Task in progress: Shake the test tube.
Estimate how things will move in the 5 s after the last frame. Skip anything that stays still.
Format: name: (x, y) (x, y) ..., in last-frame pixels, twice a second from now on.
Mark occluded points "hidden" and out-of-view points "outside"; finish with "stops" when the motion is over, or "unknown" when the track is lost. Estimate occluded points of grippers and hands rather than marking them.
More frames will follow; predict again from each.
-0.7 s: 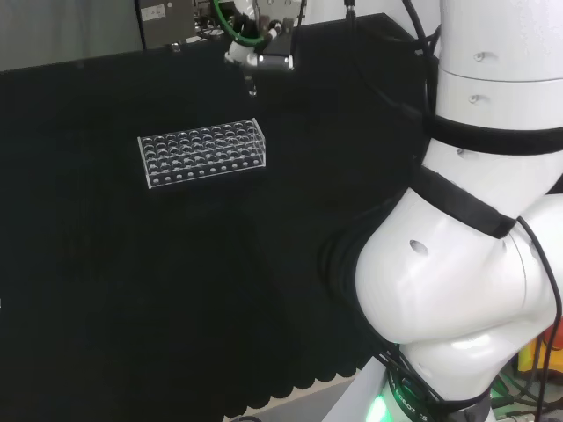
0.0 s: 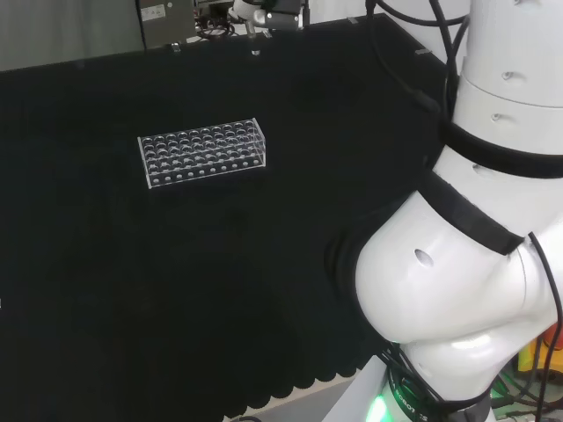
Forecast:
clear glass test tube: (252, 33) (189, 39) (171, 44) (225, 31) hidden hidden hidden (168, 49) hidden hidden hidden
robot's hand: (239, 12) (180, 16) (139, 20) (219, 15) outside outside outside (151, 24) (209, 22) (300, 21) (283, 21)

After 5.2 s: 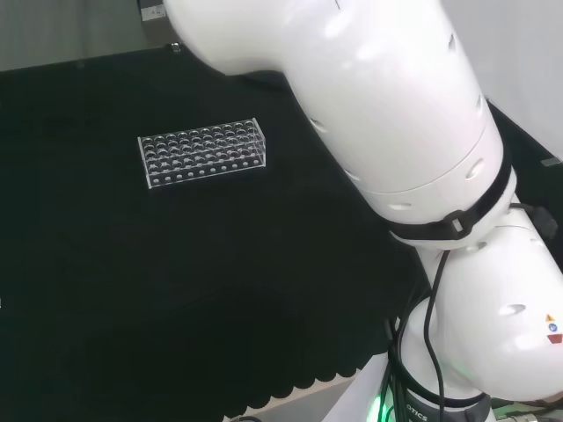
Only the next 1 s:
robot's hand: (245, 25) (161, 34) (186, 31)

